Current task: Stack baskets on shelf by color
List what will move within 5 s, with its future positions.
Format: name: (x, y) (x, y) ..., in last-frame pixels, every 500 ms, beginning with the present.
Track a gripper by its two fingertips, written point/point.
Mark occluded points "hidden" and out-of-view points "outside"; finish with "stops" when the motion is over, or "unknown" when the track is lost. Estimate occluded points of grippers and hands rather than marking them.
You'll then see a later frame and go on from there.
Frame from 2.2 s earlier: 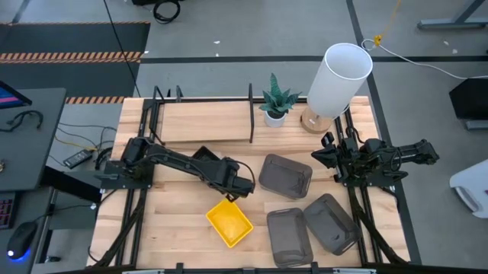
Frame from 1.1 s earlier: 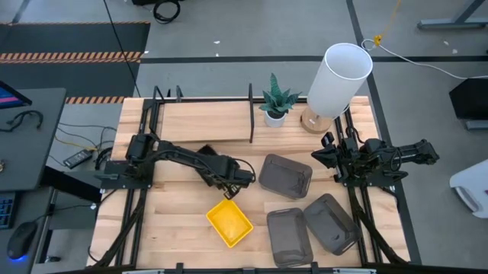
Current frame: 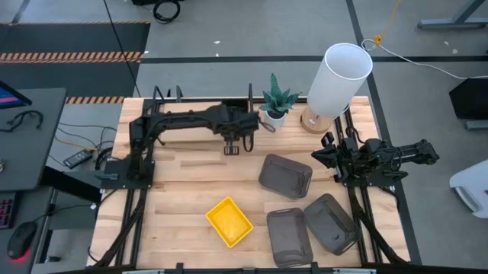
small yellow basket: (230, 221) (230, 221) (230, 221) (230, 221) (230, 221) (230, 221) (230, 221) (230, 221) (228, 219) (220, 201) (209, 168)
robot's left gripper: (235, 133)/(235, 134) (236, 133)/(236, 134) (235, 129)/(235, 133) (235, 128)/(236, 139) (238, 182)/(240, 190) (224, 189)/(228, 197) (213, 191)/(216, 197) (219, 197)/(224, 206) (219, 202)/(222, 209) (214, 186)/(215, 186) (208, 149)/(208, 150)

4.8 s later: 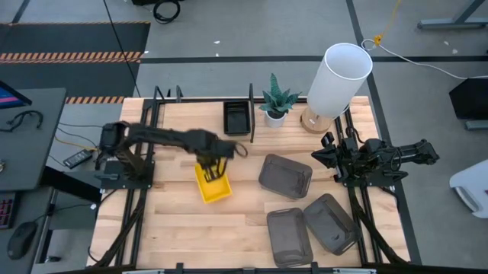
small yellow basket: (213, 180) (204, 149) (204, 130) (207, 123) (209, 123) stops
robot's left gripper: (209, 162)/(209, 163) (204, 131)/(205, 132) (204, 113)/(204, 114) (208, 107)/(208, 108) (208, 96)/(209, 105) (208, 116)/(210, 121) (214, 127)/(217, 138) (213, 131)/(215, 140) (214, 132)/(214, 135) (216, 134)/(216, 137) (219, 130)/(219, 138)

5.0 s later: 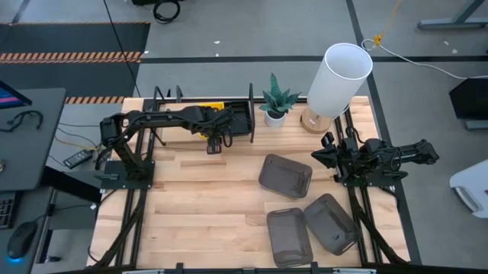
robot's left gripper: (219, 130)/(219, 138) (221, 126)/(222, 139) (257, 152)/(257, 165) (245, 165)/(245, 173) (226, 171)/(226, 178) (207, 179)/(207, 186) (197, 171)/(198, 177) (192, 164)/(192, 165) stops
robot's right gripper: (312, 155)/(312, 154) (312, 155)/(312, 154) (312, 155)/(312, 154) (312, 155)/(312, 154) (314, 154)/(313, 153) (322, 134)/(322, 133) (298, 147)/(298, 147) (279, 172)/(279, 172) (275, 188)/(275, 188) (273, 211)/(273, 208) (277, 216)/(276, 208)

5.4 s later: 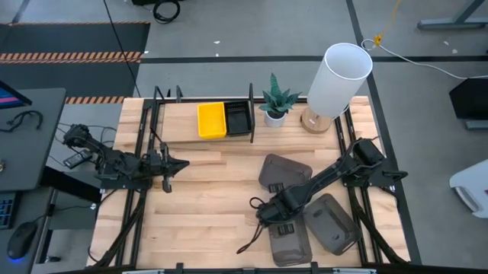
gray basket: (290, 237) (290, 211) (291, 186) (291, 172) (292, 175) (292, 179) stops
robot's right gripper: (278, 216)/(277, 211) (266, 211)/(266, 210) (261, 182)/(261, 182) (265, 165)/(265, 164) (269, 174)/(268, 174) (266, 179)/(265, 178) (269, 182)/(265, 179) (277, 181)/(271, 175) (302, 192)/(299, 185) (324, 200)/(322, 193) (319, 209)/(317, 202)

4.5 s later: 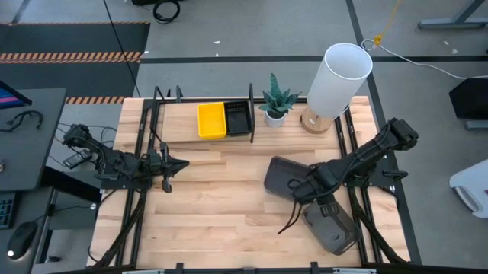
gray basket: (291, 180) (290, 180) (284, 177) (284, 177) (284, 177) (284, 177) (284, 177) (284, 177) (285, 178) (282, 181) (260, 179)
gray basket: (332, 224) (332, 224) (332, 224) (332, 228) (309, 230) (288, 190) (287, 162) (291, 171) (289, 179) (282, 181) (260, 179)
gray basket: (291, 180) (290, 180) (284, 177) (284, 177) (284, 177) (284, 177) (284, 177) (284, 177) (285, 178) (282, 181) (260, 179)
robot's right gripper: (324, 200)/(322, 193) (319, 209)/(317, 202) (314, 211)/(311, 203) (316, 209)/(316, 208) (297, 213)/(297, 212) (274, 167)/(274, 167) (270, 143)/(270, 143) (267, 165)/(267, 165) (265, 174)/(264, 174) (261, 180)/(255, 176) (231, 176)/(227, 172)

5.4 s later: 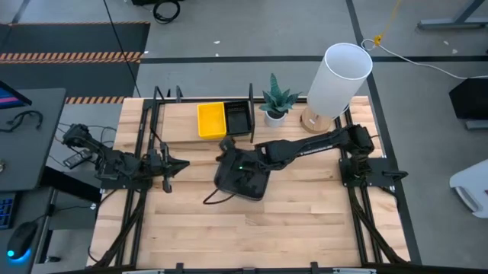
gray basket: (242, 177) (242, 177) (242, 177) (242, 177) (242, 177) (242, 177) (243, 177) (243, 177) (230, 182) (213, 188) (204, 192)
gray basket: (242, 177) (242, 177) (242, 177) (242, 177) (242, 177) (242, 177) (243, 177) (243, 177) (230, 182) (213, 188) (204, 192)
gray basket: (242, 177) (242, 177) (242, 177) (242, 177) (242, 177) (242, 177) (243, 177) (243, 177) (230, 182) (213, 188) (204, 192)
robot's left gripper: (190, 162)/(190, 164) (190, 162)/(190, 164) (189, 163)/(189, 164) (196, 164)/(196, 166) (206, 166)/(207, 169) (210, 170)/(211, 174) (213, 168)/(217, 175) (222, 166)/(227, 173) (219, 167)/(221, 172) (211, 171)/(211, 171) (192, 173)/(193, 174)
robot's right gripper: (225, 164)/(221, 158) (254, 163)/(255, 156) (281, 185)/(282, 177) (293, 185)/(295, 178) (297, 170)/(297, 169) (301, 165)/(301, 165) (312, 159)/(312, 159) stops

